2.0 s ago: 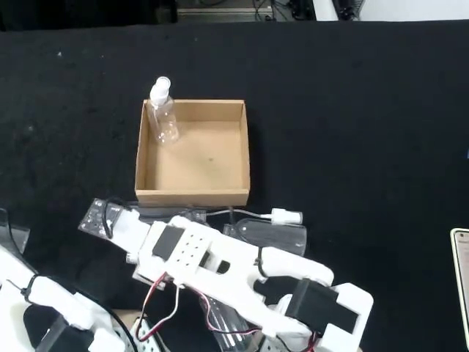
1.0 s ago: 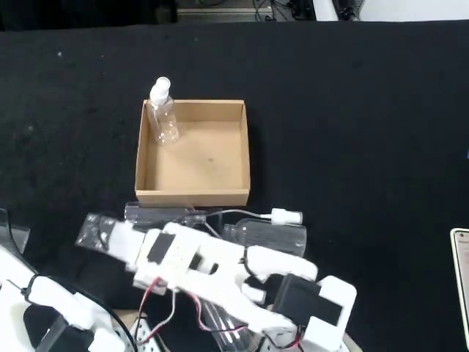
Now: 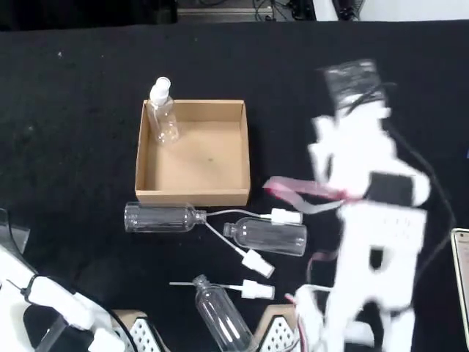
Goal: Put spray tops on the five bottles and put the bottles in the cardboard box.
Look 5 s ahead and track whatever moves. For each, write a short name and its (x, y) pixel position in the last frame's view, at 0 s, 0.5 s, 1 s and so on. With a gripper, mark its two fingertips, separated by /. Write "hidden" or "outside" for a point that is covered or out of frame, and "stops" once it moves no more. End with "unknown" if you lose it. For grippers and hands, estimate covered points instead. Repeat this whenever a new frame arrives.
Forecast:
clear plastic bottle: hidden hidden hidden hidden hidden hidden (47, 169) (79, 164) (133, 159) (155, 158) (155, 158)
white spray top with tube: hidden hidden hidden hidden hidden hidden (141, 85) (139, 73) (160, 57) (169, 47) (152, 41)
left gripper: outside outside outside outside outside outside (16, 161)/(51, 142) (51, 151)/(86, 138) (112, 140)/(148, 137) (136, 138)/(174, 139) (136, 138)/(174, 140)
right gripper: (336, 139)/(350, 138) (383, 176)/(398, 180) (377, 177)/(392, 180) (378, 169)/(392, 172) (378, 160)/(392, 163) (270, 129)/(292, 123) (163, 99)/(192, 84) (117, 74)/(154, 56) (138, 56)/(177, 42) (147, 43)/(186, 32) (131, 37)/(168, 25)

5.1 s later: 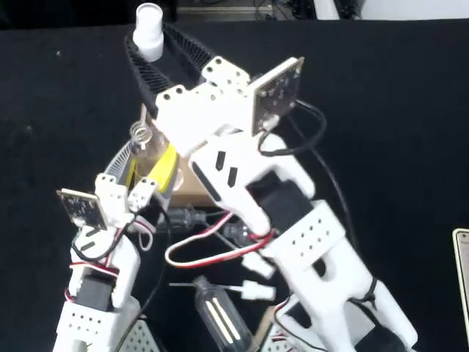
clear plastic bottle: (155, 158) (154, 160) (163, 166) stops
white spray top with tube: (148, 40) (147, 54) (162, 92) (170, 135) stops
left gripper: (136, 138)/(174, 140) (138, 135)/(177, 143) (154, 136)/(191, 146) stops
right gripper: (127, 37)/(163, 24) (128, 51)/(160, 39) (144, 91)/(174, 77) (139, 128)/(166, 98) (188, 136)/(214, 113) (258, 138)/(287, 133) (247, 147)/(278, 141) (237, 155)/(268, 149) (238, 161)/(268, 154) (243, 166)/(270, 159) (247, 172)/(273, 164)

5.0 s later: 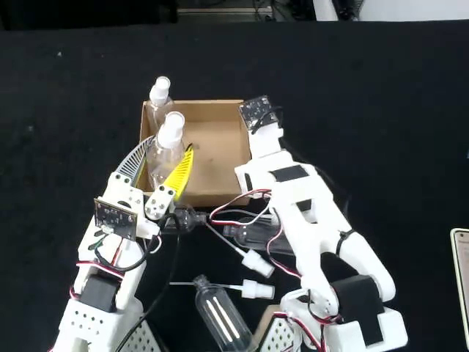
clear plastic bottle: (164, 166) (164, 166) (164, 166) (164, 166) (164, 166) (164, 166) (164, 166) (164, 166) (136, 159) (61, 164) (4, 170)
white spray top with tube: (170, 134) (170, 134) (170, 134) (170, 134) (170, 134) (170, 134) (170, 134) (170, 134) (140, 126) (52, 135) hidden
cardboard box: (194, 154) (200, 155) (202, 155) stops
left gripper: (154, 136)/(191, 146) (154, 136)/(191, 146) (154, 136)/(191, 146) (154, 136)/(191, 146) (154, 136)/(191, 146) (154, 136)/(191, 146) (154, 136)/(191, 146) (154, 136)/(191, 146) (120, 133)/(163, 138) (43, 144)/(74, 134) (0, 162)/(5, 139)
right gripper: (247, 172)/(273, 164) (254, 172)/(276, 165) (258, 172)/(278, 166) (259, 172)/(275, 166) (260, 172)/(275, 167) (261, 172)/(277, 168) (262, 173)/(278, 169) (263, 175)/(279, 170) (289, 177)/(305, 175) (299, 178)/(315, 178) (299, 179)/(315, 178)

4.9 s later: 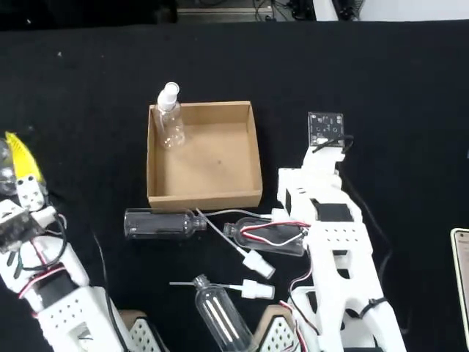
left gripper: (0, 154)/(7, 132) (0, 194)/(0, 169) (0, 204)/(0, 178) outside outside (0, 208)/(0, 185) (0, 203)/(1, 182) (0, 196)/(4, 177) (0, 189)/(6, 171) outside (0, 193)/(4, 178)

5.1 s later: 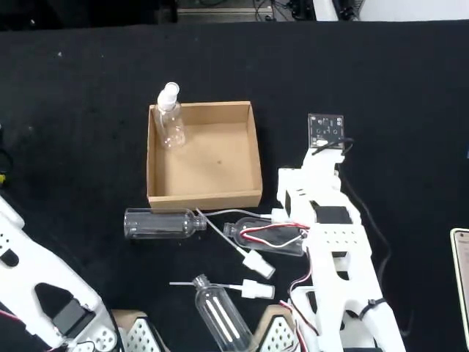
clear plastic bottle: hidden hidden (2, 191) (2, 192) (9, 193) (22, 193) (37, 195) (43, 180) (56, 167) (72, 154) (89, 141)
white spray top with tube: hidden (0, 139) (9, 140) (9, 140) (11, 140) (15, 141) stops
left gripper: (0, 193)/(4, 178) (0, 196)/(9, 185) (0, 198)/(15, 189) (0, 199)/(16, 190) (4, 202)/(27, 193) (11, 205)/(44, 197) (20, 205)/(57, 201) (20, 173)/(52, 162) (32, 154)/(62, 140) (50, 144)/(82, 131) (69, 133)/(103, 122)

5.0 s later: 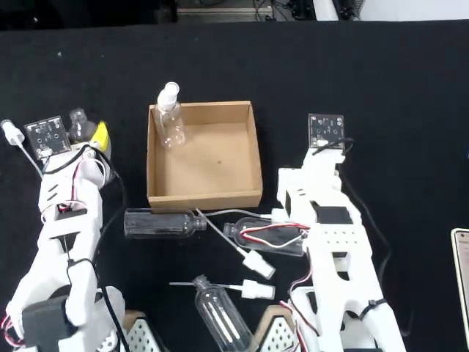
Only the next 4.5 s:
clear plastic bottle: (89, 141) (89, 142) (92, 149) (95, 157) stops
left gripper: (69, 133)/(103, 122) (69, 132)/(103, 121) (71, 133)/(111, 123) (67, 134)/(115, 123) (43, 130)/(83, 110) (19, 127)/(50, 98) (0, 126)/(26, 90) (0, 135)/(33, 102) (0, 136)/(29, 114) (2, 135)/(22, 123)

